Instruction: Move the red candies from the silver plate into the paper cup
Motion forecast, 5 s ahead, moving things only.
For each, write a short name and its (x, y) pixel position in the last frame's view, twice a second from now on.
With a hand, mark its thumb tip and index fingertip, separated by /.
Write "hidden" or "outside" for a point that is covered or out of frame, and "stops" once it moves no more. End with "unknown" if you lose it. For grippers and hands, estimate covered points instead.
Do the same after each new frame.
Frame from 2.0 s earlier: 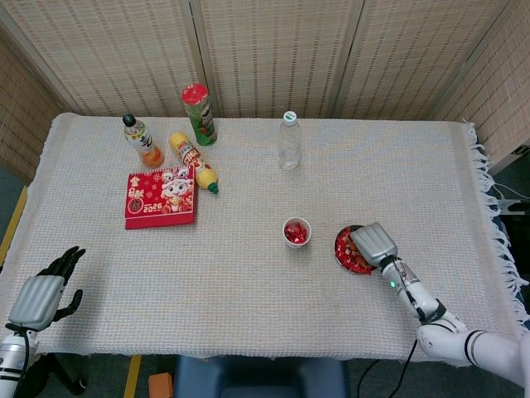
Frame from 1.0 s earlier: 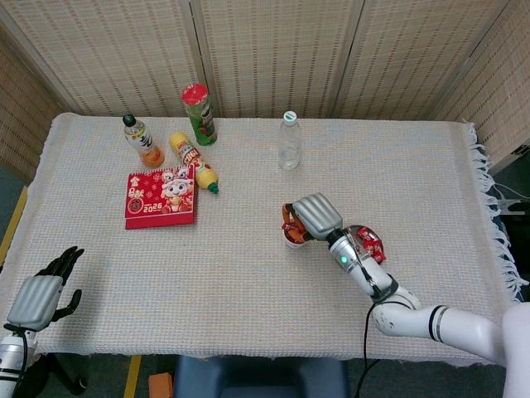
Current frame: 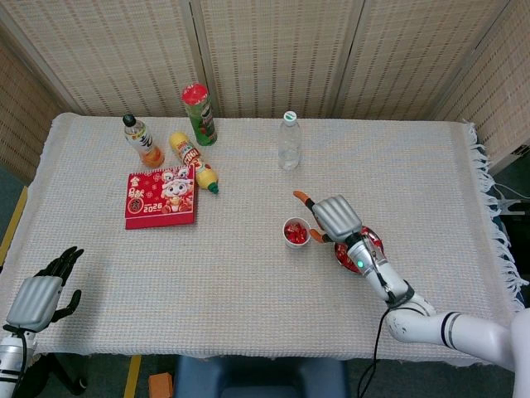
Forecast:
red wrapped candy: hidden (345, 235) (345, 235) (344, 237) (346, 240) (347, 240) (335, 231) (304, 223) (297, 229) stops
right robot hand: (311, 231)/(295, 192) (355, 237)/(344, 217) (353, 241)/(344, 230) (349, 243)/(343, 232) (353, 246)/(346, 235) (352, 247)/(347, 237) (337, 237)/(333, 227) (305, 231)/(300, 221) (298, 235)/(282, 211) (337, 240)/(325, 217) (348, 258)/(341, 240)

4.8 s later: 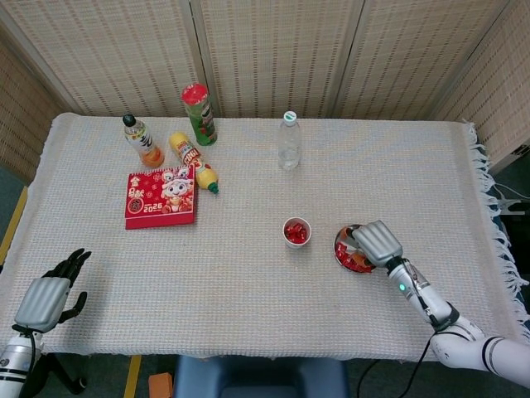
red wrapped candy: (344, 256) (343, 254) (347, 254) (349, 254) (351, 253) (348, 247) (331, 236) (301, 228) (297, 228) stops
right robot hand: (353, 255)/(348, 235) (345, 260)/(336, 245) (349, 260)/(342, 246) (353, 259)/(347, 247) (355, 257)/(349, 246) (353, 251)/(349, 241) (334, 241)/(332, 230) (302, 234)/(296, 222) (296, 234)/(291, 221) (305, 232)/(292, 215) (337, 231)/(325, 208)

